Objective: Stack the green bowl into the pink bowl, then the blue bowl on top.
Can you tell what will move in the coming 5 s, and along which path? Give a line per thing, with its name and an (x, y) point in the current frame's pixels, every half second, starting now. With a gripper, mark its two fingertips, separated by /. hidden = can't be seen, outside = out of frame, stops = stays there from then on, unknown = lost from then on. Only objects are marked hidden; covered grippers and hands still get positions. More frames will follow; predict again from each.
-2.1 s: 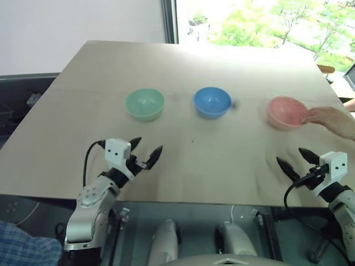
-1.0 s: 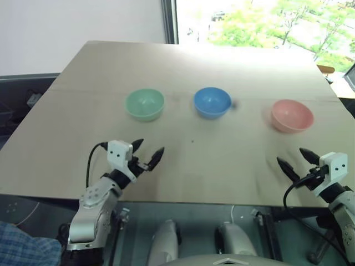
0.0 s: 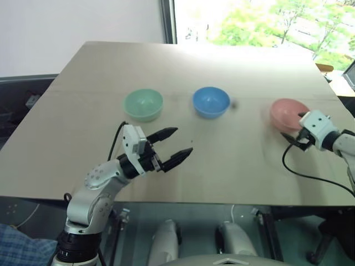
pink bowl: (292, 116) (293, 116) (269, 123) (217, 136) (216, 135) (216, 135) (216, 135) (216, 135) (216, 135) (219, 135) (220, 135)
green bowl: (145, 104) (145, 104) (145, 104) (145, 104) (145, 104) (145, 104) (145, 104) (144, 104) (140, 101) (157, 98) (193, 107)
left gripper: (178, 129)/(193, 148) (176, 131)/(192, 150) (171, 131)/(186, 150) (164, 128)/(179, 147) (164, 127)/(179, 147) (156, 121)/(174, 138) (153, 115)/(169, 132) (149, 110)/(164, 127) (146, 112)/(157, 125) (162, 109)/(170, 116) (194, 118)/(197, 127)
right gripper: (298, 114)/(280, 132) (286, 122)/(277, 134) (262, 131)/(256, 139) (217, 145)/(215, 156) (220, 138)/(216, 157) (237, 118)/(229, 146) (263, 108)/(251, 132) (285, 101)/(269, 122) (288, 104)/(271, 125) (284, 104)/(267, 125) (282, 105)/(266, 126)

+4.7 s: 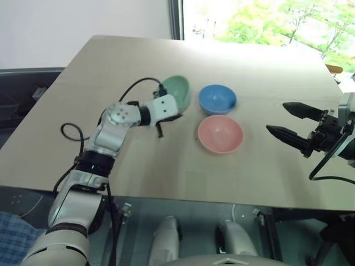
green bowl: (172, 95) (206, 114) (220, 128) (218, 132) (217, 132) (217, 132) (217, 133) (219, 133) (218, 135) stops
left gripper: (176, 108)/(183, 115) (206, 124)/(206, 136) (218, 116)/(214, 140) (184, 99)/(190, 123) (154, 96)/(169, 114) (143, 99)/(160, 115) (139, 96)/(157, 112) (140, 94)/(158, 109) (140, 93)/(158, 108) (140, 93)/(158, 109) (146, 92)/(162, 109)
right gripper: (282, 104)/(266, 126) (282, 106)/(265, 127) (282, 106)/(265, 127) (276, 104)/(260, 123) (255, 100)/(241, 117) (229, 96)/(215, 111) (215, 96)/(202, 111) (209, 98)/(195, 114) (206, 100)/(196, 112) (205, 101)/(199, 108) (208, 106)/(204, 112)

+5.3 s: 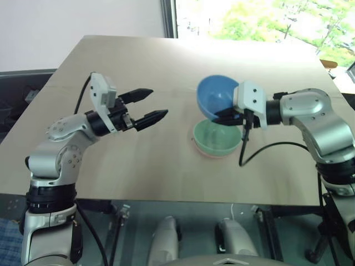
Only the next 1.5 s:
blue bowl: (220, 98) (218, 112) (218, 122) (217, 132)
left gripper: (154, 91)/(168, 110) (154, 102)/(168, 120) (149, 115)/(164, 132) (143, 129)/(159, 143)
right gripper: (215, 114)/(211, 121) (241, 129)/(236, 138) (275, 140)/(268, 153) (309, 151)/(300, 167)

